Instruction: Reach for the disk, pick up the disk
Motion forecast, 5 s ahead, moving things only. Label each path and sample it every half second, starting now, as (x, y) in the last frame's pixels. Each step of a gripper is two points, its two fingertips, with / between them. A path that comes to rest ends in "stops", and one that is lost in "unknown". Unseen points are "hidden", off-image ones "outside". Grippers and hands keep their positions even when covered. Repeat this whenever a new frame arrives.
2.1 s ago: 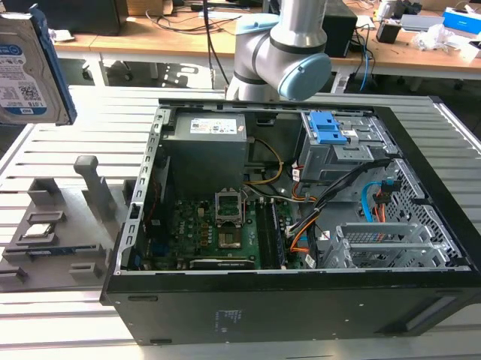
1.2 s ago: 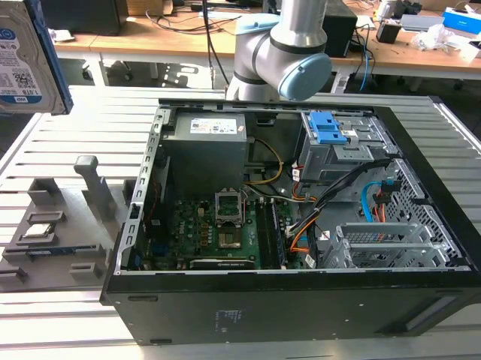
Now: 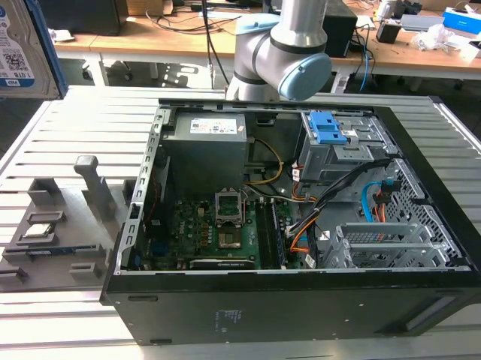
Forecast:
hard disk in blue caddy: (13, 42) (11, 36) (9, 30) (7, 24) (6, 20) (5, 15) (4, 11) (4, 9) (5, 7) (11, 7) (21, 7)

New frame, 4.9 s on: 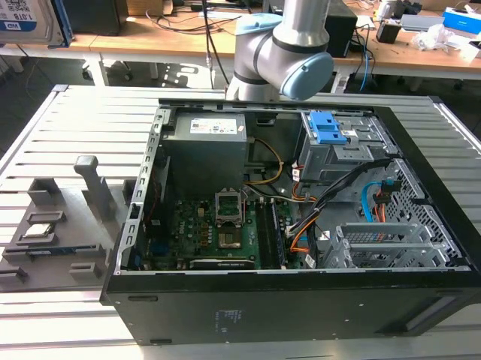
hard disk in blue caddy: (17, 7) (36, 7) (55, 7) (74, 7) (104, 8) (130, 8) (149, 8) (169, 8) (188, 9) (207, 9) (226, 9)

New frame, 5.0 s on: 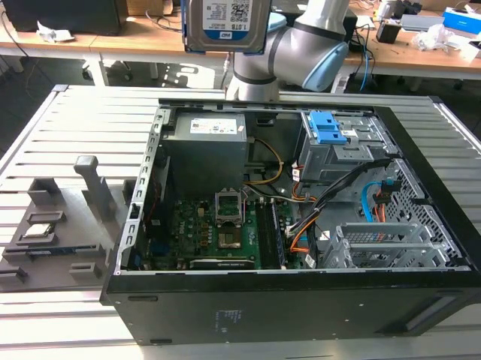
hard disk in blue caddy: (226, 9) (238, 9) (251, 9) (266, 10) (278, 10) (291, 11) (303, 11) (312, 12) (318, 14) (324, 16) (329, 18)

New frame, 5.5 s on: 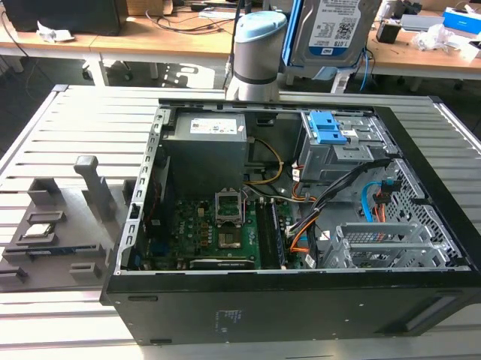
hard disk in blue caddy: (334, 20) (340, 20) (347, 21) (354, 22) (360, 23) (364, 24) (365, 24) (366, 25) (367, 25) (368, 26) (370, 29)

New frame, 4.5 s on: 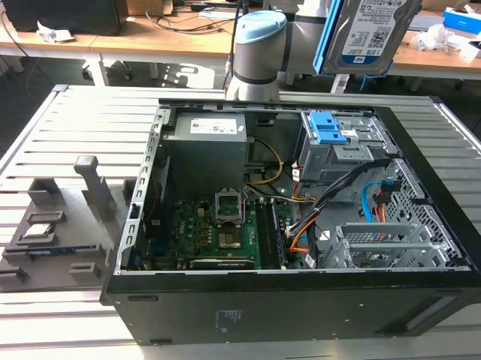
hard disk in blue caddy: (368, 26) (370, 29) (372, 31) (375, 34) (378, 38) (381, 41) (384, 45) (387, 48) (390, 52) (393, 55) (396, 59)
gripper: outside outside outside outside outside outside outside outside outside outside/(409, 1) outside/(413, 4)

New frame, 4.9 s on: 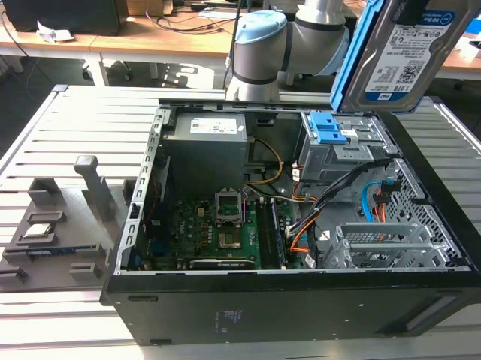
hard disk in blue caddy: (395, 58) (399, 63) (402, 67) (406, 71) (410, 76) (416, 83) (420, 87) (425, 93) (430, 100) (433, 106) (436, 113)
gripper: outside/(412, 3) outside/(416, 6) outside/(421, 10) (410, 2)/(427, 14) (415, 5)/(432, 19) (422, 10)/(440, 25) (427, 14)/(446, 29) (432, 19)/(453, 34) (439, 24)/(461, 41) (445, 29)/(468, 46) (447, 38)/(470, 57)

